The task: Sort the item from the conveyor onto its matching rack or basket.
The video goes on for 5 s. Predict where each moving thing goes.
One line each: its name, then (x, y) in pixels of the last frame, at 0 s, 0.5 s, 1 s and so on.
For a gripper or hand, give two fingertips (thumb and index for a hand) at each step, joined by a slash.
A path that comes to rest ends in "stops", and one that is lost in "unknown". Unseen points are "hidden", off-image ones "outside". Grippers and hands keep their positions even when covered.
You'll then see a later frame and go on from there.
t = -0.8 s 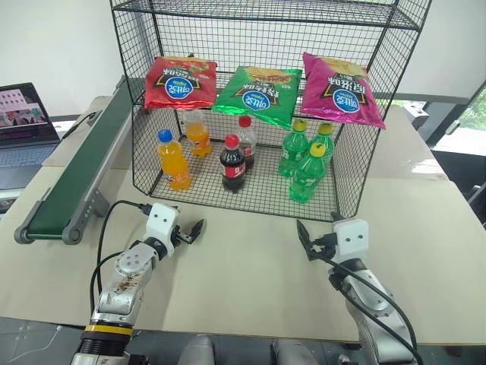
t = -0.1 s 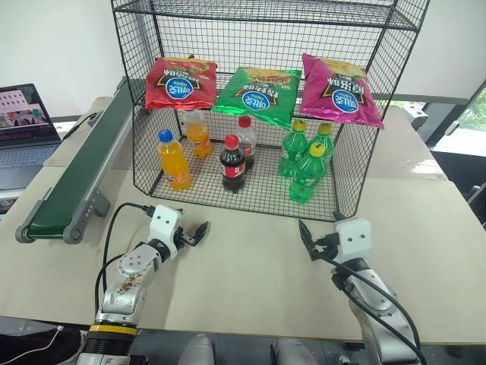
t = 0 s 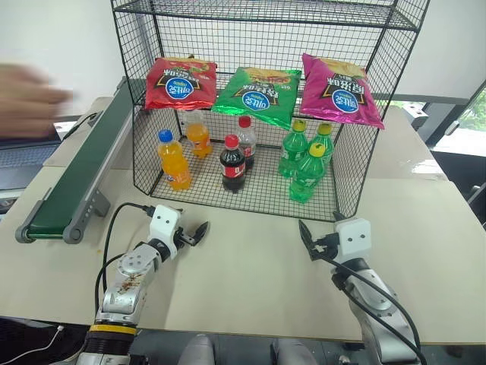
green chip bag: (259, 96) (136, 88) (88, 87) (122, 102) (103, 123) (95, 142) (79, 165) (65, 195) (67, 222) (96, 186) (131, 136)
red chip bag: (181, 83) (174, 84) (169, 84) (168, 84) (162, 85) (164, 85) (162, 85) (164, 85) (164, 85) (166, 84) (170, 82)
left gripper: (182, 209)/(208, 221) (181, 207)/(207, 219) (176, 206)/(203, 218) (163, 208)/(191, 217) (122, 212)/(144, 208) (29, 223)/(37, 244) (30, 217)/(40, 245) (28, 232)/(43, 260) (28, 233)/(32, 249) (58, 171)/(61, 182) (96, 94)/(100, 104)
right gripper: (299, 220)/(333, 212) (297, 219)/(331, 211) (296, 218)/(329, 210) (290, 217)/(323, 206) (265, 211)/(291, 187) (227, 223)/(236, 183) (215, 228)/(219, 181) (214, 228)/(218, 179) (213, 227)/(217, 177) (222, 207)/(234, 163) (234, 183)/(254, 144)
human hand: (62, 96)/(74, 94) (50, 71)/(55, 75) (68, 72)/(71, 82) (107, 97)/(112, 107) outside outside outside outside outside outside outside

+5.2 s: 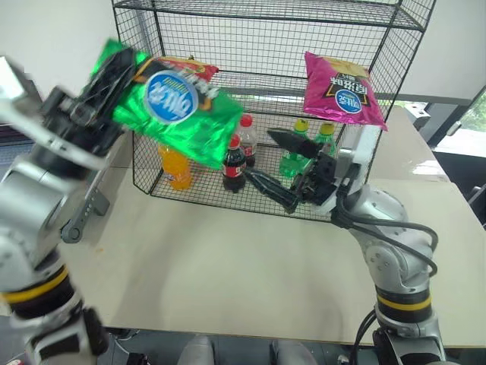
green chip bag: (167, 104) (219, 91) (254, 84) (254, 93) (264, 103) (259, 90) (252, 92) (273, 96) (266, 96) (259, 97) (252, 97)
red chip bag: (171, 82) (176, 80) (182, 78) (187, 78) (187, 78) (187, 78) (187, 78) (186, 78) (185, 79) (185, 79) (181, 81)
left gripper: (131, 49)/(136, 59) (187, 58)/(191, 66) (226, 72)/(229, 78) (229, 90)/(231, 95) (243, 106)/(245, 111) (231, 84)/(233, 90) (217, 79)/(220, 85) (239, 84)/(241, 91) (239, 76)/(237, 97) (241, 65)/(235, 104) (202, 125)/(188, 151)
right gripper: (242, 170)/(267, 132) (256, 152)/(290, 118) (267, 137)/(308, 106) (262, 141)/(302, 110) (262, 141)/(302, 110) (263, 140)/(304, 109) (266, 138)/(307, 108) (270, 132)/(312, 103) (273, 131)/(317, 101) (273, 132)/(317, 101) (269, 157)/(308, 128)

